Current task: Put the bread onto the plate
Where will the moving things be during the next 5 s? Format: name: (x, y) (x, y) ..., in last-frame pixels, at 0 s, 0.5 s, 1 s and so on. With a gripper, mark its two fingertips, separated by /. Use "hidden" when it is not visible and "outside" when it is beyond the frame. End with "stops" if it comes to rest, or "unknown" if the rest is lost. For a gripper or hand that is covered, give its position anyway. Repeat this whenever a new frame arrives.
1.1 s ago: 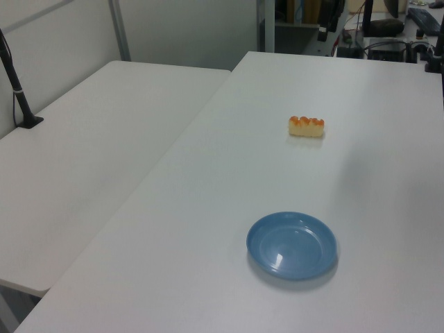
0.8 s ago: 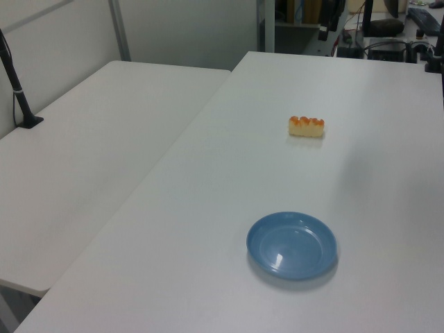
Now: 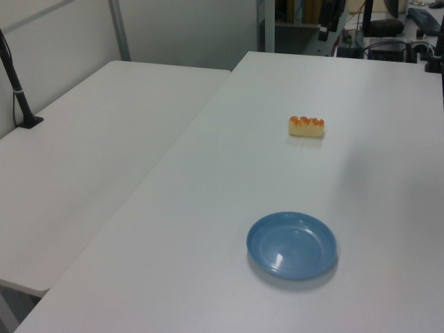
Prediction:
bread loaf: (306, 127) (306, 127) (306, 127) (306, 127) (306, 127) (304, 128) (302, 127) (309, 135) (312, 179) (300, 220) (286, 234)
gripper: (332, 32)/(322, 41) (332, 36)/(324, 48) (319, 60)/(314, 75) (315, 81)/(310, 96) (313, 107)/(307, 123) (306, 121)/(300, 134) (300, 127)/(297, 133) (307, 129)/(304, 136) (318, 178)/(313, 187) (298, 219)/(292, 228) (284, 234)/(278, 244)

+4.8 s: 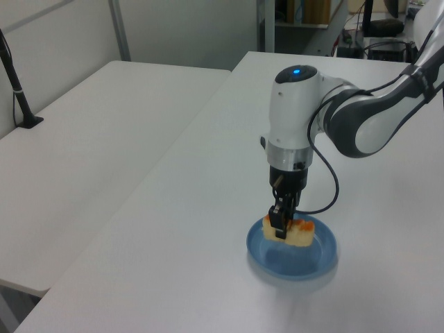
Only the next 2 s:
bread loaf: (288, 231) (283, 241) stops
gripper: (287, 228)/(281, 238) (286, 232)/(275, 251) (289, 204)/(273, 227) (312, 118)/(292, 138) (348, 40)/(330, 52)

